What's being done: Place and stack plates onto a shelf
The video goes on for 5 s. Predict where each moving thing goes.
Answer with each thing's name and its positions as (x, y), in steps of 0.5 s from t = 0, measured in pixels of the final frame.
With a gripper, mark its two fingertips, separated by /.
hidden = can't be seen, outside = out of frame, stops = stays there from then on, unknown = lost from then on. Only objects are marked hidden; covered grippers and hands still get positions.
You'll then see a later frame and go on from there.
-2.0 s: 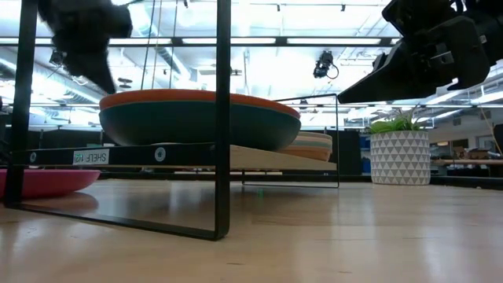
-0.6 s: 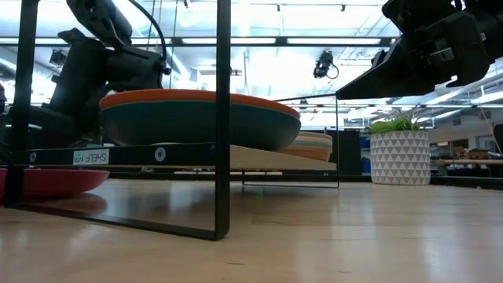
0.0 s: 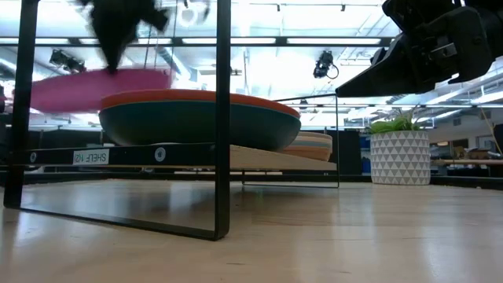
pink plate: (101, 91) (189, 21) (194, 74) (197, 106) stops
blue plate: hidden hidden hidden hidden hidden hidden hidden hidden hidden (208, 13) (213, 49)
robot's left gripper: (114, 75)/(114, 75) (176, 42)/(176, 41) (186, 95)/(186, 94) outside outside outside outside outside outside outside (214, 23)/(213, 20)
robot's right gripper: (338, 92)/(336, 93) (338, 92)/(336, 93) (338, 92)/(336, 93) (339, 95)/(337, 96) (339, 96)/(336, 96) (340, 94)/(337, 94) (327, 92)/(326, 92) (323, 92)/(321, 92) stops

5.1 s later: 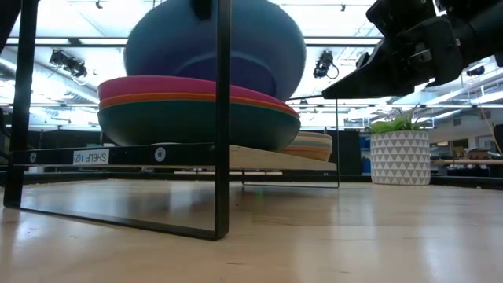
blue plate: (215, 58) (209, 71) (203, 83) (198, 93) stops
robot's left gripper: (199, 32)/(198, 29) (194, 25)/(183, 14) outside (155, 23)/(153, 20) (119, 46)/(117, 43) (115, 47)/(113, 45) (116, 67)/(114, 66) (117, 68)/(116, 66) (117, 65)/(116, 63) stops
robot's right gripper: (324, 94)/(322, 94) (330, 88)/(328, 90) (337, 86)/(333, 87) (343, 54)/(338, 58) (379, 26)/(374, 31) (398, 27)/(395, 33) (406, 47)/(403, 51) (402, 50)/(399, 55) stops

